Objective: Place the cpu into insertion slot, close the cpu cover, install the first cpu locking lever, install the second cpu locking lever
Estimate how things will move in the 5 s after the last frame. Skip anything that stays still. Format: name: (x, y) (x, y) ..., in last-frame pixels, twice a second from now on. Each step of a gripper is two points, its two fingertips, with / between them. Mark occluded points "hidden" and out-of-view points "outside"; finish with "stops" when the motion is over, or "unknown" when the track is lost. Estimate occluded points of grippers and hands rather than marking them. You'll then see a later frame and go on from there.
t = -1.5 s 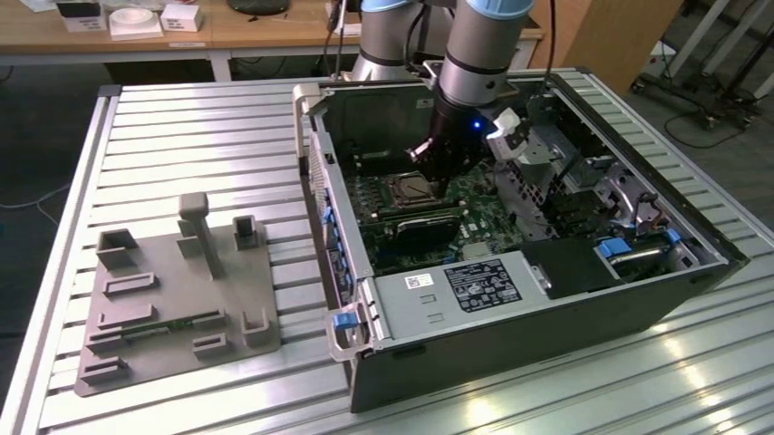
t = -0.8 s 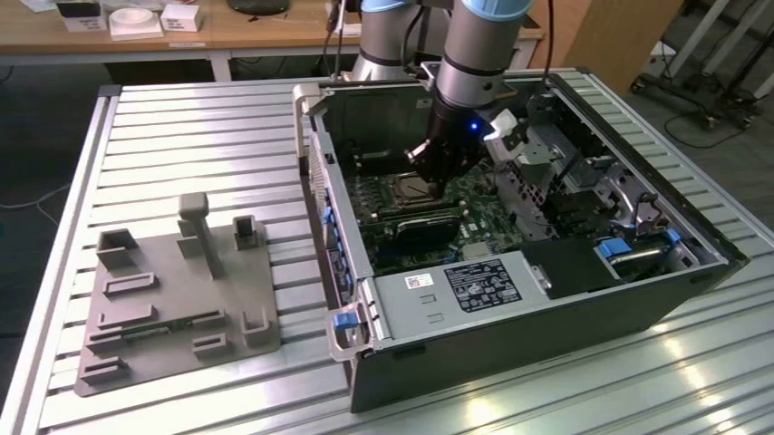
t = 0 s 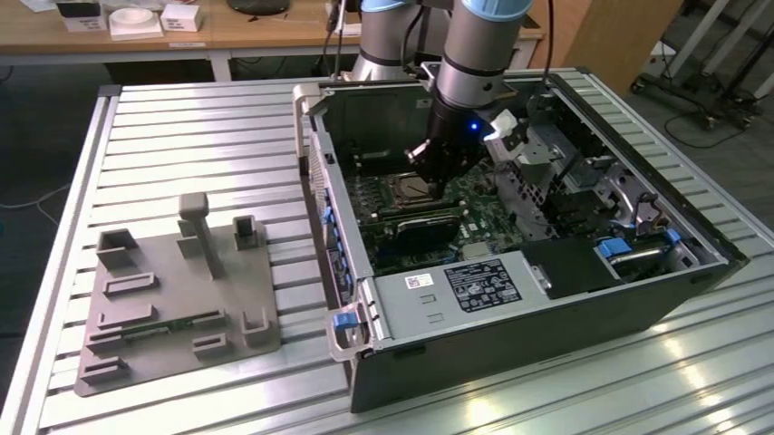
gripper: (435, 197)/(435, 197) (435, 197)/(435, 197) (434, 197)/(434, 197) (433, 197)/(432, 197) (432, 197)/(432, 197) (431, 197)/(431, 197) (430, 197)/(430, 197) (428, 197)/(428, 197) (423, 198)/(423, 198) (419, 199)/(419, 199) (416, 200)/(416, 200)

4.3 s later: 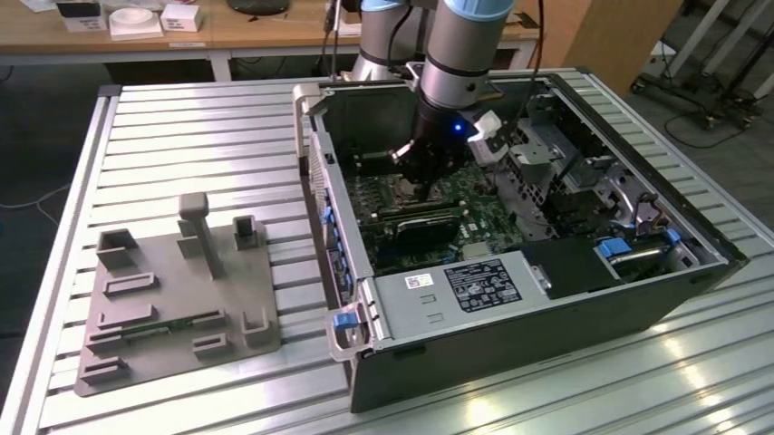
gripper: (420, 198)/(420, 198) (417, 199)/(417, 199) (413, 200)/(413, 200) (410, 202)/(410, 202) (407, 202)/(407, 202) (405, 203)/(405, 203) stops

